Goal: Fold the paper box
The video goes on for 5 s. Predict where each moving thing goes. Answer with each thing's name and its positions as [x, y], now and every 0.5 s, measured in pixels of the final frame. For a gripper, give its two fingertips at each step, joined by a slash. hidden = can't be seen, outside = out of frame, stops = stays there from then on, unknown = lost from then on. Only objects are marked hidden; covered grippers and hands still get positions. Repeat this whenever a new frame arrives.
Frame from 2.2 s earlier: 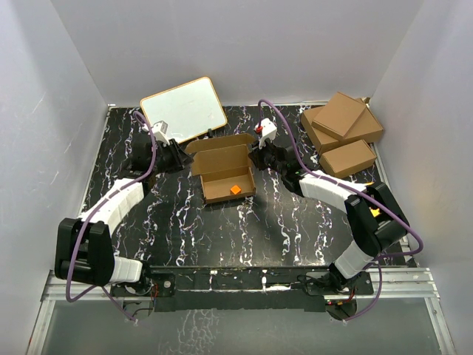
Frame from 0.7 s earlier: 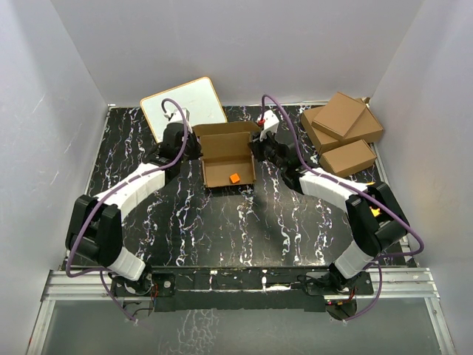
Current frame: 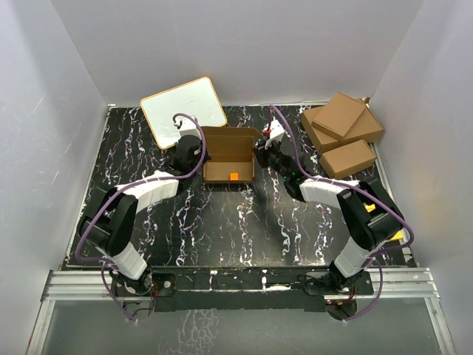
brown cardboard box: [229, 155] [231, 160] [233, 163] [234, 165] stops
robot's left gripper: [204, 145]/[205, 145] [205, 152]/[206, 152] [207, 156]/[208, 156] [208, 158]/[209, 158] [208, 160]/[209, 160] [207, 162]/[208, 162] [207, 163]/[208, 162] [208, 162]/[209, 162] [208, 162]/[209, 162] stops
robot's right gripper: [252, 149]/[254, 148] [253, 154]/[255, 153] [255, 160]/[257, 159] [257, 163]/[259, 162] [260, 168]/[262, 167] [270, 163]/[281, 151] [264, 171]/[270, 155] [261, 162]/[264, 156] [260, 157]/[260, 156] stops

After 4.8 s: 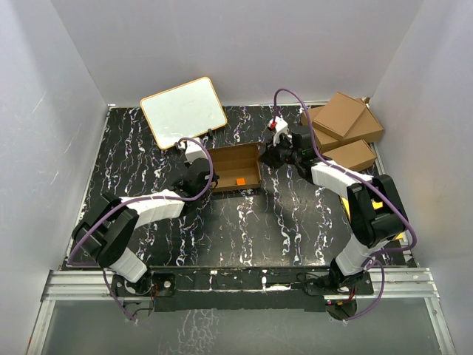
brown cardboard box: [234, 167] [235, 168] [237, 171] [239, 173] [240, 176] [242, 177] stops
small orange cube: [240, 181] [241, 181] [243, 181] [245, 181] [247, 182] [250, 182] stops
robot's left gripper: [210, 164]/[211, 164] [211, 165]/[212, 165] [213, 168]/[214, 168] [214, 171]/[215, 171] [213, 173]/[217, 173] [211, 175]/[217, 174] [210, 146]/[224, 144] [229, 158]/[237, 155] [232, 161]/[239, 159] [234, 166]/[241, 164] [235, 168]/[242, 165]
robot's right gripper: [258, 159]/[260, 158] [258, 160]/[259, 159] [260, 165]/[261, 164] [262, 165]/[263, 165] [264, 166]/[265, 165] [265, 167]/[266, 166] [264, 168]/[265, 167] [263, 168]/[265, 168] [265, 170]/[267, 169] [266, 173]/[272, 168] [285, 186]/[290, 179]

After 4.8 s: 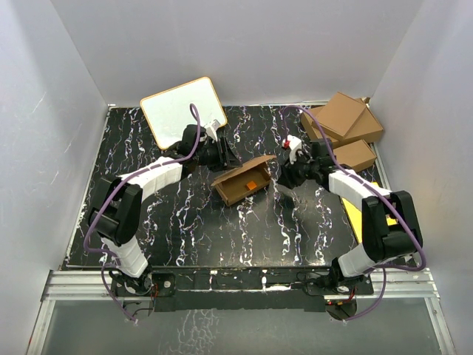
robot's left gripper: [235, 167]/[242, 165] [236, 171]/[243, 169] [236, 175]/[243, 173] [235, 175]/[242, 173] [218, 172]/[224, 170] [215, 203]/[217, 202] [217, 202]/[218, 200] [217, 197]/[220, 195] [221, 193]/[224, 190] [220, 189]/[223, 186] [214, 192]/[217, 190]
robot's right gripper: [278, 181]/[283, 176] [283, 173]/[287, 163] [254, 170]/[255, 166] [252, 176]/[253, 173] [250, 178]/[253, 173] [262, 163]/[264, 158] [285, 157]/[287, 156] [275, 171]/[277, 171] [274, 181]/[275, 180] [278, 178]/[280, 177] [287, 157]/[291, 153]

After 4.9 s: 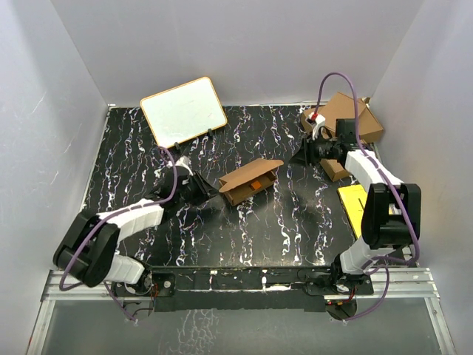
robot's left gripper: [215, 194]/[218, 191] [208, 185]/[213, 182] [210, 190]/[215, 186] [215, 193]/[217, 191] [222, 196]/[224, 194] [226, 193]/[229, 191] [219, 193]/[222, 189] [223, 180]/[229, 176] [225, 185]/[231, 181] [209, 185]/[223, 177] [214, 194]/[225, 183]
robot's right gripper: [288, 161]/[292, 158] [255, 158]/[257, 153] [254, 173]/[256, 169] [254, 174]/[257, 170] [252, 173]/[255, 169] [252, 175]/[254, 171] [252, 175]/[255, 171] [254, 179]/[257, 175] [254, 179]/[257, 176] [263, 164]/[269, 156] [270, 170]/[276, 168]

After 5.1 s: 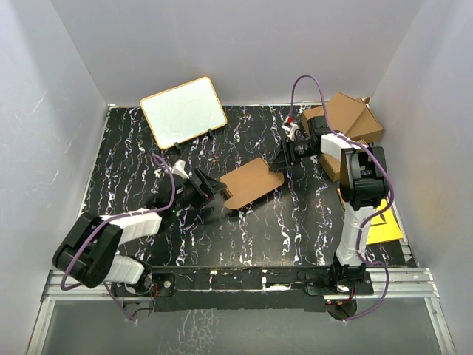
brown cardboard box: [251, 183] [251, 183] [252, 183] [254, 183] [256, 183] [255, 182] [254, 181] [251, 175] [249, 168] stops
robot's left gripper: [214, 196]/[226, 185] [217, 198]/[228, 185] [217, 201]/[229, 186] [223, 196]/[233, 182] [230, 194]/[238, 181] [232, 191]/[237, 182] [232, 190]/[236, 181] [228, 187]/[230, 177] [226, 181]/[228, 169] [229, 183]/[230, 170] [231, 183]/[232, 170]
robot's right gripper: [269, 169]/[275, 167] [268, 170]/[272, 169] [269, 170]/[271, 170] [271, 170]/[272, 171] [272, 171]/[274, 171] [272, 171]/[274, 172] [273, 169]/[277, 170] [284, 160]/[288, 142] [267, 194]/[258, 166] [258, 190]/[248, 165] [260, 194]/[248, 171]

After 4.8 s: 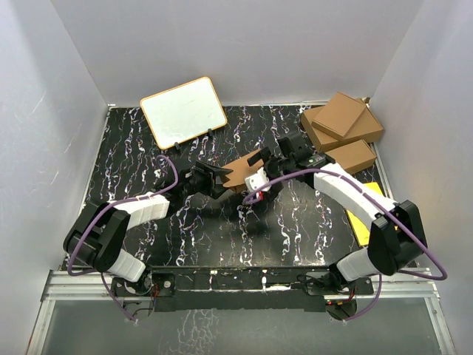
brown cardboard box: [249, 170] [250, 171] [249, 172] [249, 174] [245, 177] [245, 182] [248, 189] [251, 196] stops
robot's left gripper: [231, 184]/[232, 171] [232, 185]/[232, 171] [233, 184]/[233, 170] [232, 188]/[232, 168] [222, 186]/[222, 162] [200, 185]/[209, 170] [194, 192]/[209, 181] [204, 200]/[218, 187] [212, 201]/[227, 188] [214, 199]/[229, 186] [229, 197]/[242, 188]
robot's right gripper: [259, 187]/[248, 163] [256, 189]/[247, 170] [252, 183]/[247, 170] [252, 185]/[248, 173] [250, 184]/[247, 171] [247, 180]/[247, 167] [249, 184]/[251, 179] [245, 189]/[249, 191] [247, 192]/[256, 192] [264, 179]/[273, 174] [264, 193]/[264, 193]

